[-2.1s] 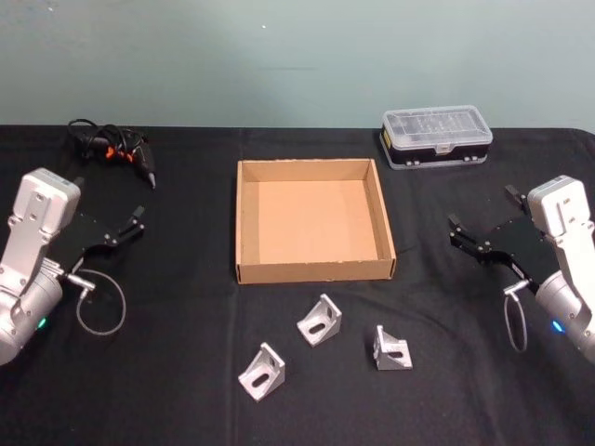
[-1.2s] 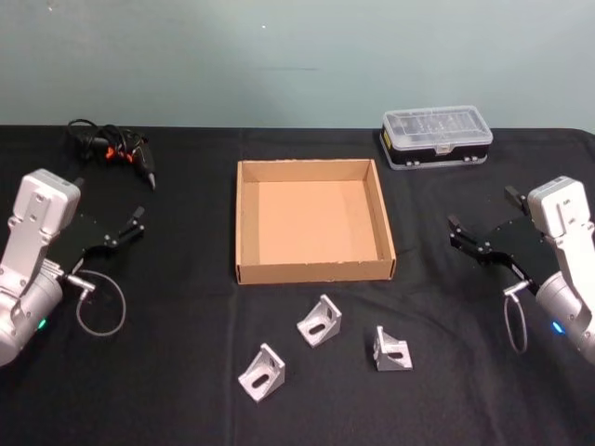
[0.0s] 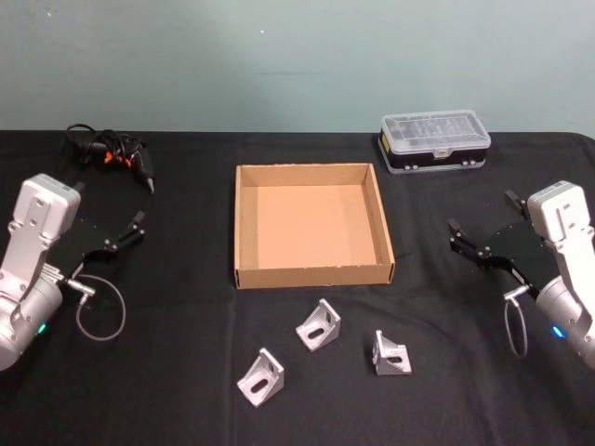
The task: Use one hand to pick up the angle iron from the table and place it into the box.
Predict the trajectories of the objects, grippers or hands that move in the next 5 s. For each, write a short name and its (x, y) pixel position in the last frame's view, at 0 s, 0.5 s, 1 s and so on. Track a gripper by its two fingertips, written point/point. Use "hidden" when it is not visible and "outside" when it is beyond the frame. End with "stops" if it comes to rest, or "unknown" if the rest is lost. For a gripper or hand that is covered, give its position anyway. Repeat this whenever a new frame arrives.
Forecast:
silver angle iron bracket: (391, 350) (391, 350) (391, 350) (391, 350) (391, 350) (391, 350) (391, 350) (391, 350) (390, 347) (389, 344) (377, 283)
robot's right gripper: (455, 221)/(507, 193) (465, 210)/(519, 181) (457, 225)/(504, 182) (434, 293)/(457, 231) (426, 370)/(427, 301) (411, 380)/(411, 315) (397, 377)/(397, 314) (379, 376)/(380, 315) (368, 368)/(369, 318) (369, 355)/(369, 328) (361, 322)/(364, 294)

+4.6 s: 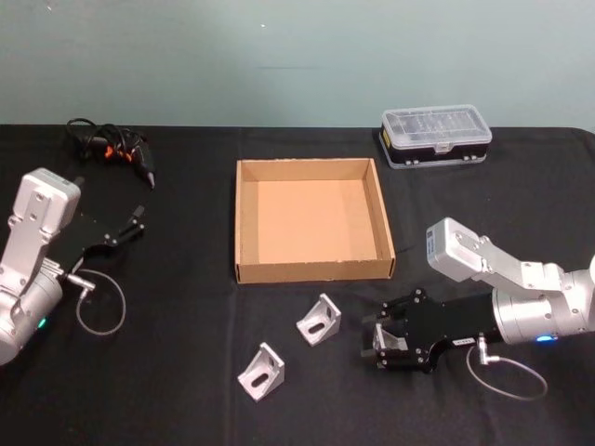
silver angle iron bracket: (389, 343) (374, 269) (360, 206) (348, 195) (340, 210) (328, 223) (317, 226) stops
robot's right gripper: (368, 355)/(369, 328) (356, 296)/(362, 269) (335, 199)/(351, 178) (324, 188)/(343, 172) (321, 203)/(339, 189) (321, 214)/(341, 196) (314, 214)/(351, 181) (327, 211)/(365, 172) (350, 253)/(380, 201) (336, 290)/(376, 246) (327, 318)/(370, 280)

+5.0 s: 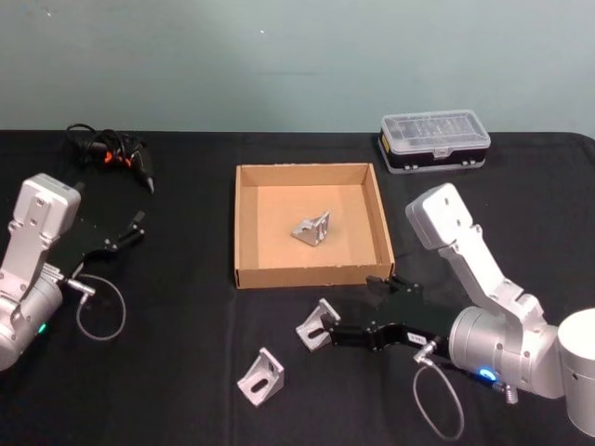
silver angle iron bracket: (320, 322) (320, 322) (320, 322) (320, 322) (319, 325) (325, 310) (311, 276) (292, 239) (274, 213) (270, 225) (279, 228)
robot's right gripper: (327, 318)/(370, 280) (317, 324)/(360, 290) (309, 326)/(351, 294) (313, 320)/(343, 298) (325, 315)/(334, 308) (335, 302)/(340, 299) (354, 218)/(359, 214) (321, 190)/(325, 186) (279, 200)/(283, 196) (274, 217)/(278, 213) (277, 218)/(286, 210)

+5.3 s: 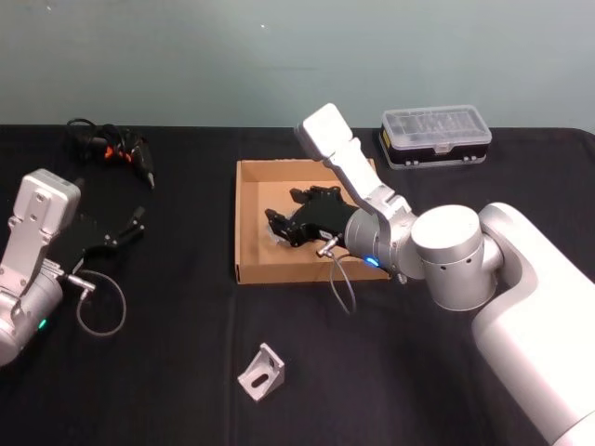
silver angle iron bracket: (262, 374) (262, 374) (262, 374) (262, 374) (262, 374) (262, 374) (262, 374) (262, 374) (262, 374) (262, 382) (287, 340)
robot's right gripper: (272, 216)/(293, 198) (272, 219)/(312, 185) (292, 233)/(336, 193) (294, 296)/(335, 249) (287, 363)/(320, 311) (276, 377)/(310, 328) (266, 378)/(302, 332) (263, 382)/(298, 335) (266, 375)/(287, 348) (273, 366)/(278, 360) (280, 351)/(284, 346)

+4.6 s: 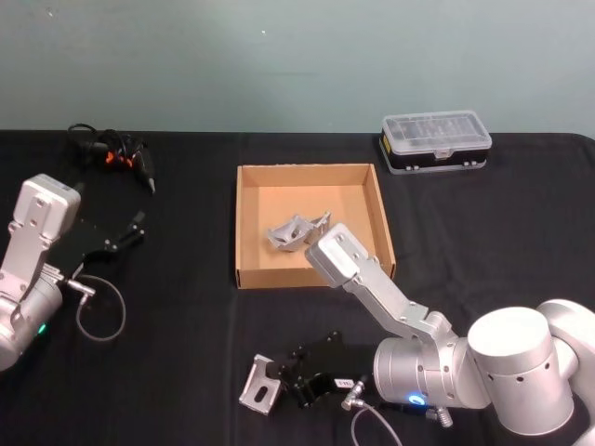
silver angle iron bracket: (289, 230) (289, 230) (289, 230) (289, 230) (289, 230) (288, 231) (287, 234) (279, 237) stops
silver angle iron bracket: (262, 385) (293, 329) (324, 273) (362, 233) (359, 230) (348, 239) (349, 246) (348, 246) (347, 244) stops
robot's right gripper: (274, 365)/(278, 360) (286, 340)/(289, 335) (339, 263)/(343, 259) (385, 217)/(389, 213) (370, 220)/(374, 217) (356, 223)/(360, 219) (352, 222)/(358, 217) (345, 223)/(369, 204) (342, 217)/(384, 181) (382, 201)/(430, 162) (410, 203)/(461, 165)

